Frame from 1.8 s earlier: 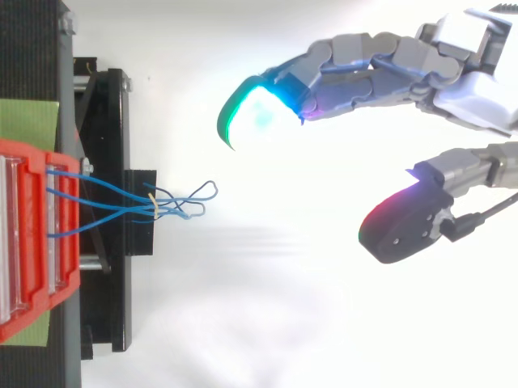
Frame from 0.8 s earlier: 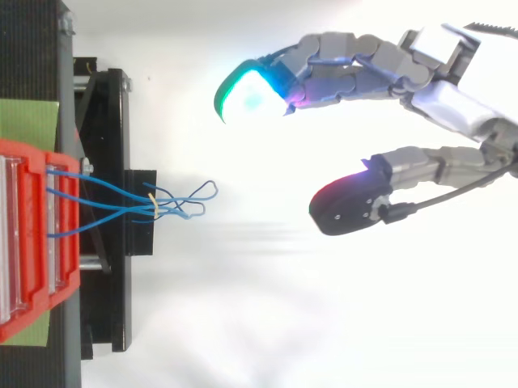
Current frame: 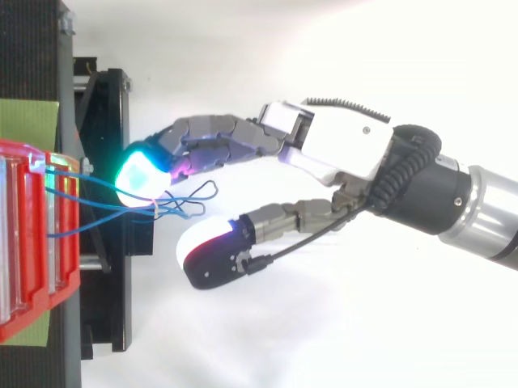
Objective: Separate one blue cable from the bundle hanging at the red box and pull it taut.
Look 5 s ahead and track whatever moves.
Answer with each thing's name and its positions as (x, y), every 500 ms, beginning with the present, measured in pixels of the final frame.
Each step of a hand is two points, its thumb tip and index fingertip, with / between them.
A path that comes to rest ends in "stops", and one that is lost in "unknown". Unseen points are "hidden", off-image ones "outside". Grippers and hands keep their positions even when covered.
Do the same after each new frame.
blue cable: (150, 198) (151, 211) (158, 203) (162, 193) (167, 184) (176, 176) (191, 170) (197, 162) (195, 154) stops
blue cable: (138, 209) (138, 218) (145, 213) (150, 206) (154, 200) (162, 192) (172, 189) (175, 187) (173, 179) (173, 178) (171, 189)
blue cable: (140, 213) (142, 217) (147, 211) (151, 204) (155, 196) (164, 188) (177, 180) (182, 172) (180, 164) (180, 163) (181, 168)
small yellow tie: (155, 205) (159, 216) (169, 207) (179, 196) (188, 186) (194, 179) hidden hidden (221, 154) hidden hidden
robot hand: (181, 264)/(129, 203) (178, 285)/(135, 247) (176, 265)/(151, 248) (177, 251)/(157, 239) (178, 237)/(164, 229) (188, 220)/(178, 220) (199, 207)/(193, 213) (197, 204)/(194, 206) (198, 198)/(196, 198) (189, 171)/(196, 195) (189, 180)/(194, 191)

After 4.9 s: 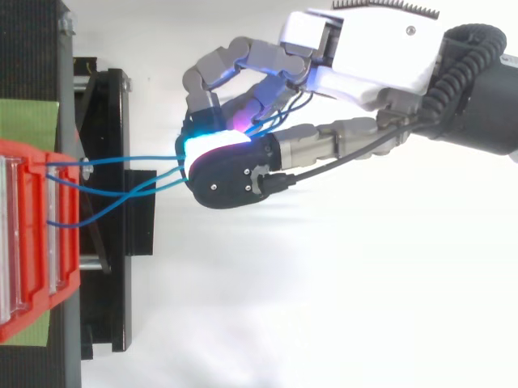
blue cable: (196, 154) (196, 157) (196, 157) (196, 156) (196, 156) (196, 153) (196, 151) (195, 139) (194, 120) (193, 113) (193, 114)
blue cable: (172, 185) (170, 205) (163, 203) (157, 200) (151, 198) stops
blue cable: (180, 167) (181, 169) (180, 168) (179, 168) (178, 167) (177, 167) (177, 166) (174, 153) (169, 134) (168, 128) (167, 128)
small yellow tie: hidden hidden hidden hidden (254, 205) (268, 214) (282, 223) (287, 227) stops
robot hand: (189, 177)/(194, 189) (190, 194)/(194, 199) (188, 186)/(194, 199) (185, 177)/(194, 199) (183, 171)/(194, 198) (181, 172)/(192, 196) (179, 173)/(190, 194) (179, 159)/(189, 180) (178, 138)/(187, 160) (171, 127)/(182, 150) (167, 111)/(180, 146)

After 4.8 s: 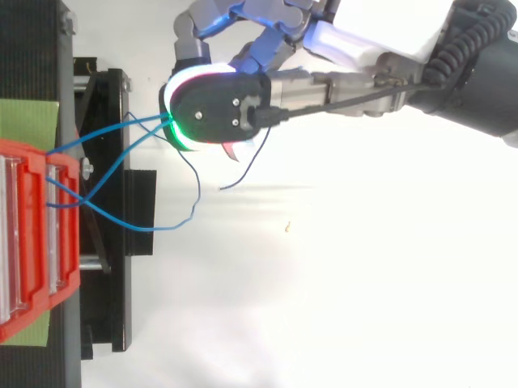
blue cable: (193, 113) (193, 116) (193, 147) (192, 178) (192, 201) stops
blue cable: (168, 124) (166, 134) (169, 160) (171, 191) (172, 219) (176, 227) (179, 232) stops
robot hand: (170, 110)/(180, 145) (163, 112)/(179, 148) (167, 154)/(174, 173) (168, 200)/(170, 203) (167, 237)/(167, 227) (170, 235)/(169, 229) (170, 212)/(169, 229) (170, 198)/(170, 229) (173, 221)/(169, 229) (170, 238)/(168, 228) (165, 238)/(168, 227)

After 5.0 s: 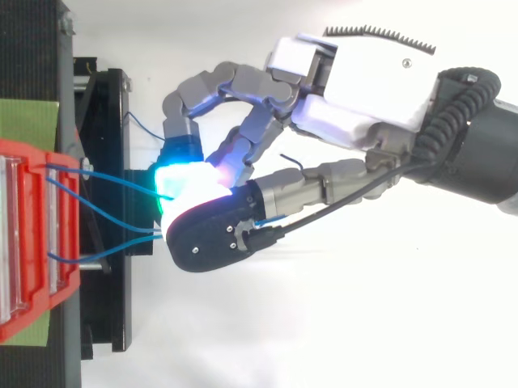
blue cable: (193, 203) (193, 202) (193, 202) (196, 206) (208, 210) (220, 213) (231, 212) (241, 204) (247, 202) stops
blue cable: (180, 234) (180, 234) (180, 234) (178, 233) (165, 237) (153, 242) (144, 245) stops
robot hand: (165, 238)/(168, 227) (166, 222)/(168, 227) (163, 227)/(168, 227) (169, 231)/(174, 231) (199, 239)/(198, 239) (229, 247)/(221, 246) (256, 245)/(244, 249) (278, 228)/(266, 244) (291, 222)/(279, 244) stops

